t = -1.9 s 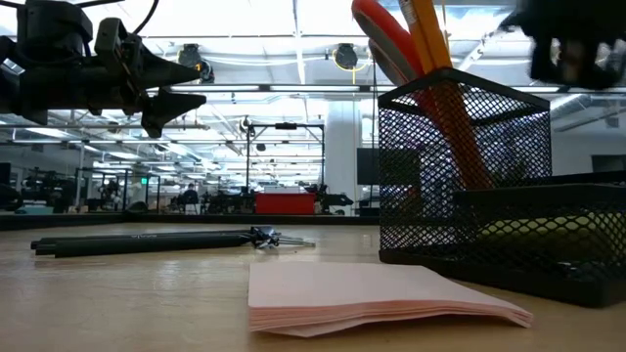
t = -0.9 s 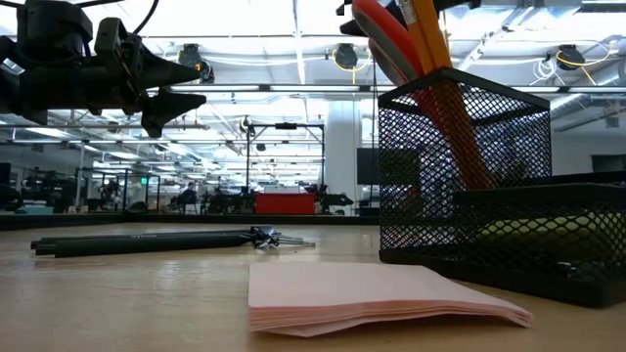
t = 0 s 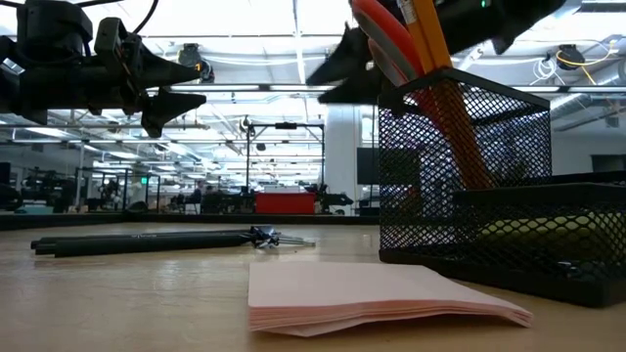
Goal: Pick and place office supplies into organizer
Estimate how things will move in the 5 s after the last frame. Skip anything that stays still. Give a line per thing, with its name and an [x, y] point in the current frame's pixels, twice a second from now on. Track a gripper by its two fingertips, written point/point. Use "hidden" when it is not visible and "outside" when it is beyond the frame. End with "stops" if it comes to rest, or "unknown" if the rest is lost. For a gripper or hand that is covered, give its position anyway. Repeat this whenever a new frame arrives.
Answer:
black binder clip: [264, 234] [264, 234] [264, 234] [258, 233] [252, 233] [249, 234] [251, 236] [251, 236] [251, 236] [250, 236] [265, 184]
robot's right gripper: [309, 81]/[319, 95] [292, 171]/[303, 176] [265, 188]/[282, 195] [268, 207]/[287, 215] [251, 213]/[271, 220] [239, 216]/[265, 224] [249, 230]/[269, 233] [253, 239]/[272, 238] [255, 251]/[269, 247] [255, 237]/[269, 234] [260, 186]/[273, 187]

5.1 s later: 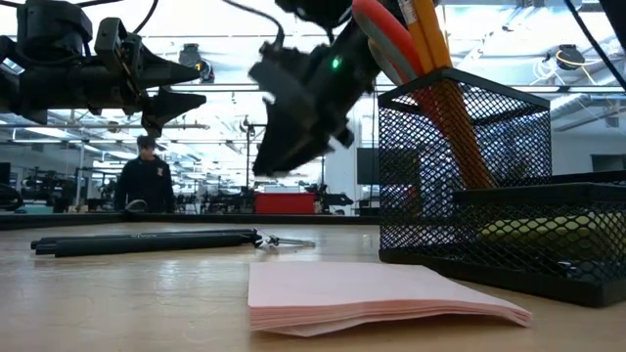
black binder clip: [268, 174] [340, 85] [439, 61] [531, 46] [583, 83] [586, 167] [582, 195] [577, 223] [560, 221] [543, 218] [533, 217]
black mesh organizer: [499, 196] [499, 196] [499, 196] [499, 196] [499, 196] [498, 196] [496, 196] [493, 196] [486, 195] [479, 194] [474, 194]
red-handled scissors: [428, 98] [428, 98] [428, 98] [428, 98] [428, 98] [428, 98] [426, 99] [424, 100] [415, 103] [405, 107] [399, 110]
robot's right gripper: [264, 171]/[277, 173] [320, 75]/[330, 91] [414, 38]/[413, 63] outside/[507, 36] [599, 16]/[612, 70] [535, 169]/[564, 199] [534, 165]/[586, 208] [517, 62]/[536, 126] outside/[439, 35] outside outside

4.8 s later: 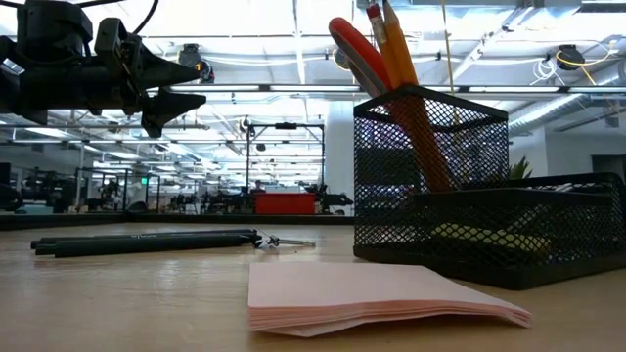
robot's right gripper: outside outside [304, 49]/[308, 58] [359, 56]/[357, 67] [431, 21]/[421, 37] [477, 5]/[463, 22] [494, 12]/[478, 29] [489, 48]/[473, 65] [488, 61]/[473, 76] stops

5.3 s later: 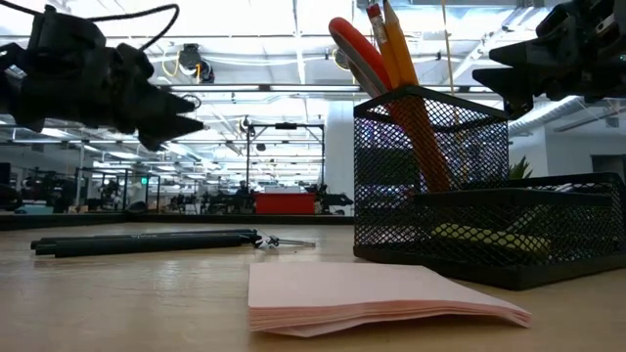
robot's left gripper: [205, 125]/[197, 108] [231, 109]/[222, 96] [281, 116]/[264, 104] [286, 182]/[275, 179] [251, 193]/[262, 184] [238, 200]/[257, 192] [234, 210]/[254, 204] [236, 216]/[258, 218] [230, 236]/[253, 239] [234, 237]/[250, 239] [238, 238]/[246, 239]

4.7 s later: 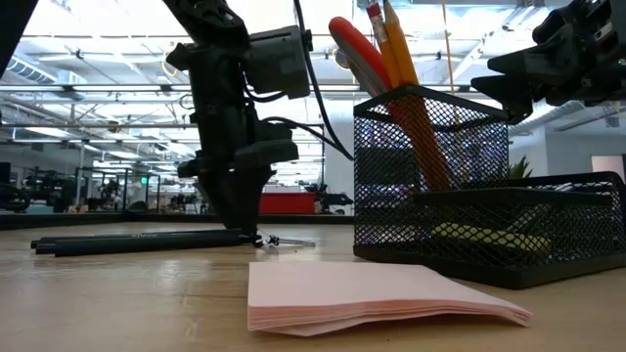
black pen: [181, 235] [188, 234] [212, 212] [236, 190] [260, 168] [328, 95] [366, 43] [405, 4] [435, 19] [446, 64] [446, 95]
robot's left gripper: [236, 237]/[248, 239] [240, 238]/[245, 238] [243, 237]/[249, 237] [264, 213]/[268, 212] [308, 147]/[312, 146] [370, 52]/[374, 47] outside outside outside outside outside

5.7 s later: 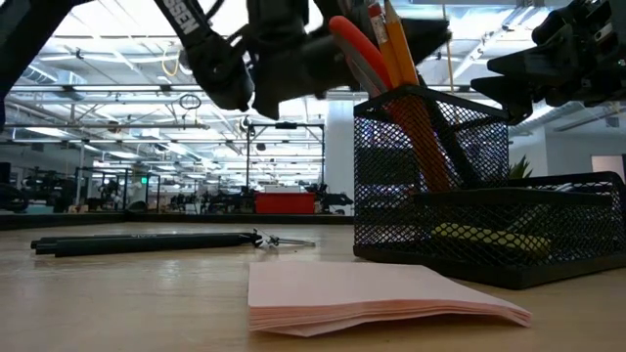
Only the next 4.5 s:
black pen: [161, 238] [161, 238] [161, 238] [161, 238] [161, 238] [171, 237] [183, 235] [195, 234] [206, 233] [218, 232]
robot's left gripper: [450, 28]/[448, 18] [378, 95]/[381, 88] [311, 146]/[312, 143] [291, 181]/[290, 178] [277, 199]/[273, 198] [270, 239]/[266, 246] [271, 238]/[269, 245] [271, 239]/[270, 243] [294, 207]/[298, 206] [335, 113]/[339, 104]

